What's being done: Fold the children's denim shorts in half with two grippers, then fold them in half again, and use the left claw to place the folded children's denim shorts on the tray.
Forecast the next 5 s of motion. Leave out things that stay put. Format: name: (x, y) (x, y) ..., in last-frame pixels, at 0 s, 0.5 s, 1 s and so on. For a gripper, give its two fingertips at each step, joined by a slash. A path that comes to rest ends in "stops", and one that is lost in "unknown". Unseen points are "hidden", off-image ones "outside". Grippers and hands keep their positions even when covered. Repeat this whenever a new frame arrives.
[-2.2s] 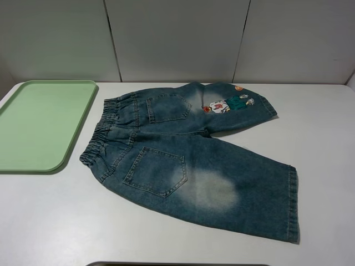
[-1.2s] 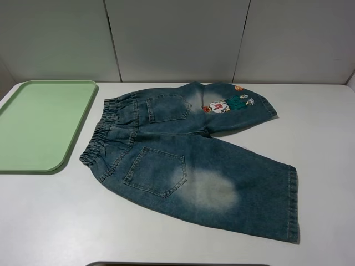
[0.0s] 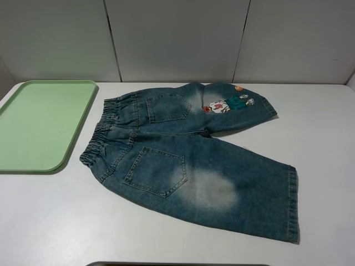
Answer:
left gripper: outside outside outside outside (35, 195)/(23, 140) (51, 196)/(47, 145) (67, 188)/(67, 141) (85, 166)/(82, 123) (91, 154)/(85, 113) (91, 152)/(85, 113) (85, 163)/(82, 122)
right gripper: outside outside outside outside (296, 202)/(287, 144) (283, 214)/(278, 162) (275, 219)/(275, 171) (267, 230)/(271, 183) (261, 240)/(268, 194) (257, 242)/(265, 200) (267, 230)/(271, 205)

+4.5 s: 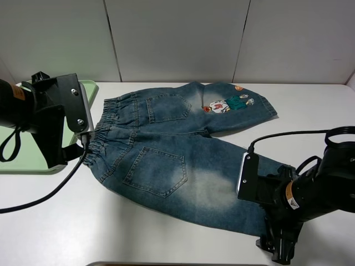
children's denim shorts: (195, 158) (196, 157) (197, 156) (199, 156) (200, 156) (200, 156) (200, 156) (200, 156) (199, 156) (199, 156) (198, 150)
left gripper: (92, 152)/(85, 112) (85, 162)/(82, 122) (78, 173)/(79, 131) (85, 183)/(89, 143) (98, 183)/(101, 145) (103, 179)/(104, 143) (105, 176)/(105, 140) (111, 176)/(109, 141) (117, 177)/(114, 150) (115, 173)/(114, 160) (111, 164)/(111, 159)
right gripper: (256, 243)/(265, 199) (266, 231)/(271, 204) (276, 219)/(277, 209) (278, 214)/(278, 208) (275, 211)/(275, 206) (274, 210)/(275, 205) (274, 210)/(275, 205) (274, 210)/(275, 205) (274, 210)/(275, 205) (274, 210)/(275, 205) (274, 195)/(275, 190)

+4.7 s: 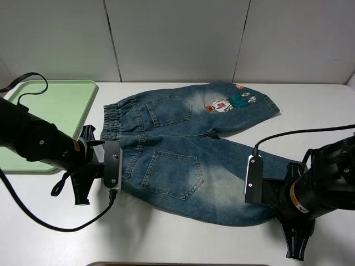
children's denim shorts: (199, 156) (198, 145) (198, 133) (194, 122) (190, 115) (189, 113) (187, 110) (186, 108) (185, 112) stops
left gripper: (114, 171)/(114, 165) (108, 159)/(109, 155) (103, 148)/(104, 144) (97, 131)/(98, 127) (97, 115)/(98, 111) (105, 110)/(106, 106) (106, 111)/(107, 108) (106, 109)/(106, 104) (96, 91)/(94, 79) (75, 43)/(69, 23) outside
right gripper: (274, 210)/(275, 205) (274, 182)/(275, 178) (273, 155)/(275, 151) (267, 123)/(270, 120) (259, 100)/(262, 97) (258, 94)/(261, 92) (254, 89)/(257, 87) (254, 82)/(257, 78) (273, 66)/(270, 54) (289, 35)/(284, 13) outside

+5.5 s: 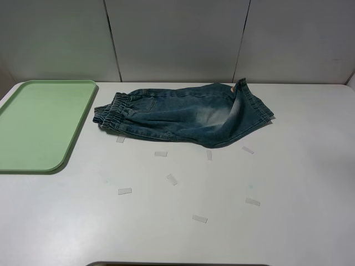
right gripper: outside outside outside outside outside outside (239, 25)/(289, 19) (237, 52)/(281, 47) (237, 79)/(269, 74) (237, 89)/(263, 85) (239, 102)/(261, 98)

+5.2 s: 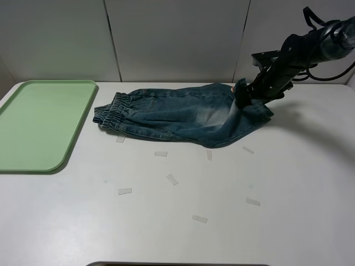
children's denim shorts: (185, 115) (185, 115) (185, 115) (201, 110) (223, 104) (227, 104) (208, 108) (200, 110) (194, 108) (194, 111) (195, 111)
right gripper: (240, 108)/(261, 104) (245, 110)/(259, 106) (247, 109)/(253, 108) (255, 93)/(259, 94) (265, 73)/(270, 74) (255, 63)/(259, 64) (210, 73)/(214, 74) (195, 81)/(199, 83) (181, 77)/(185, 78) (178, 85)/(181, 87) (141, 87)/(174, 85)

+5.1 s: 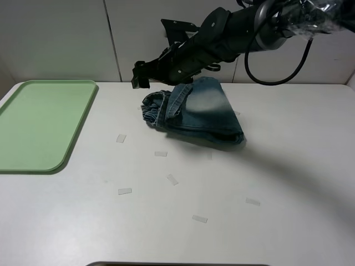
right gripper: (135, 88)/(173, 85) (144, 96)/(176, 88) (168, 100)/(196, 90) (172, 100)/(204, 101) (161, 103)/(193, 108) (147, 103)/(179, 109) (138, 104)/(169, 111) (111, 107)/(145, 112) (117, 110)/(150, 108) (156, 77)/(190, 83) (160, 79)/(191, 92)

